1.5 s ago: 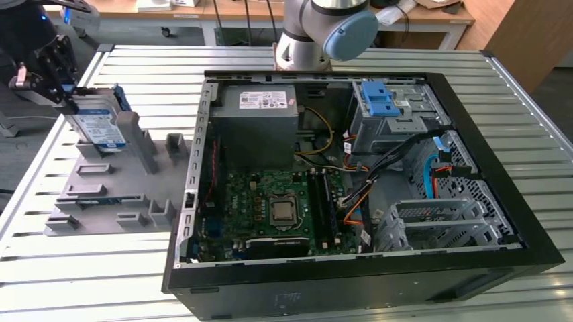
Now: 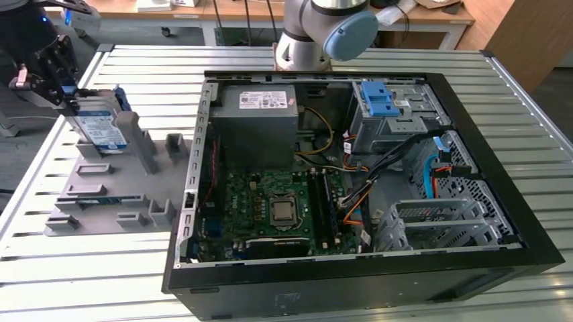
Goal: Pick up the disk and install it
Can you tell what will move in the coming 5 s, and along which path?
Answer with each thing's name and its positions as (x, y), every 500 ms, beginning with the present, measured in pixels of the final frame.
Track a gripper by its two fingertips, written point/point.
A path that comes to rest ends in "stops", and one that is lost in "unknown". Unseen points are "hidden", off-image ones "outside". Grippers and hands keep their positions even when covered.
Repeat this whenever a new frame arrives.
hard disk in blue caddy: (104, 122) (103, 121) (103, 120) (102, 119) (101, 118) (100, 116) (98, 113) (97, 111) (95, 109) stops
gripper: (78, 102)/(70, 116) (78, 103)/(71, 116) (77, 104)/(72, 115) (77, 104)/(71, 114) (75, 101)/(69, 111) (73, 97)/(67, 107) (70, 92)/(63, 103) stops

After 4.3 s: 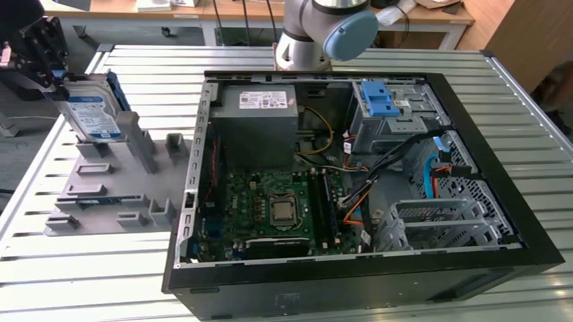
hard disk in blue caddy: (94, 107) (93, 106) (92, 104) (91, 103) (89, 101) (88, 98) (86, 95) (85, 93) (84, 91) (82, 89) (81, 87)
gripper: (68, 89)/(61, 100) (68, 89)/(61, 100) (67, 88)/(60, 98) (65, 85)/(58, 95) (62, 81)/(56, 92) (60, 78)/(53, 89) (58, 75)/(51, 86) (56, 72)/(49, 83) (55, 70)/(47, 80) (53, 67)/(46, 78) (52, 65)/(44, 76)

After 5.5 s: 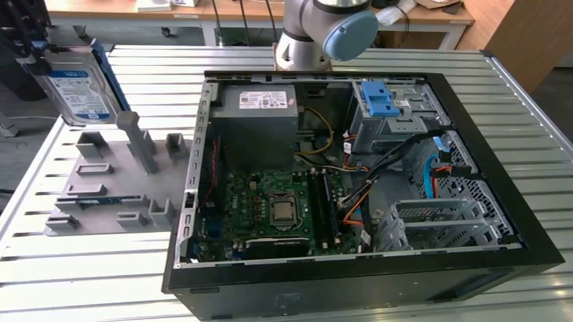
hard disk in blue caddy: (80, 85) (78, 83) (77, 81) (76, 79) (75, 77) (74, 75) (73, 73) (71, 71) (70, 69) stops
gripper: (51, 64)/(43, 74) (49, 62)/(42, 72) (48, 59)/(40, 70) (47, 57)/(39, 68) (45, 55)/(37, 66) (44, 53)/(36, 63) (42, 51)/(34, 61) (41, 48)/(32, 59) (39, 46)/(31, 57) stops

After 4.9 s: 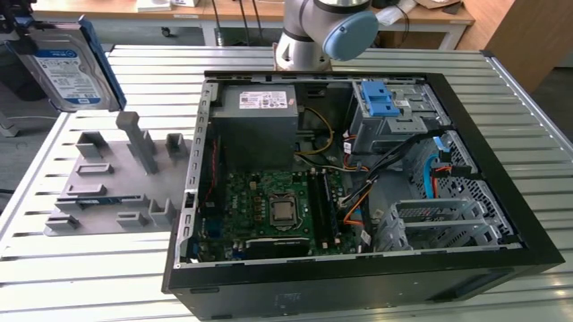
hard disk in blue caddy: (68, 66) (67, 64) (65, 62) (64, 59) (61, 57) (60, 54) (58, 51) (56, 47) (54, 43) (51, 39) (49, 35)
gripper: (37, 43)/(29, 54) (36, 41)/(27, 51) (34, 38)/(25, 49) (32, 36)/(23, 46) (30, 32)/(21, 43) (28, 29)/(19, 39) (26, 25)/(16, 36) (23, 21)/(13, 31) (20, 16)/(10, 26) (16, 11)/(6, 21) (13, 6)/(2, 16)

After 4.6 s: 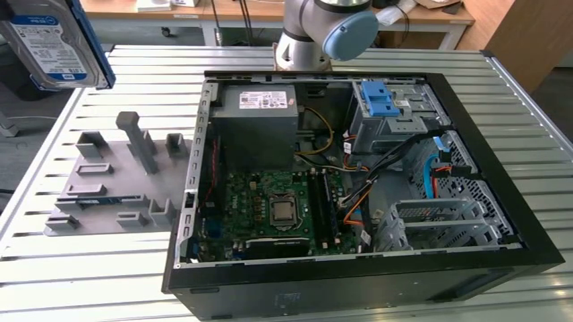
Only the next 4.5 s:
hard disk in blue caddy: (51, 38) (49, 34) (46, 30) (44, 26) (42, 22) (39, 18) (36, 13) (34, 8) (31, 4) (31, 2)
gripper: (16, 10)/(5, 20) (12, 5)/(2, 15) (9, 0)/outside outside outside outside outside outside outside outside

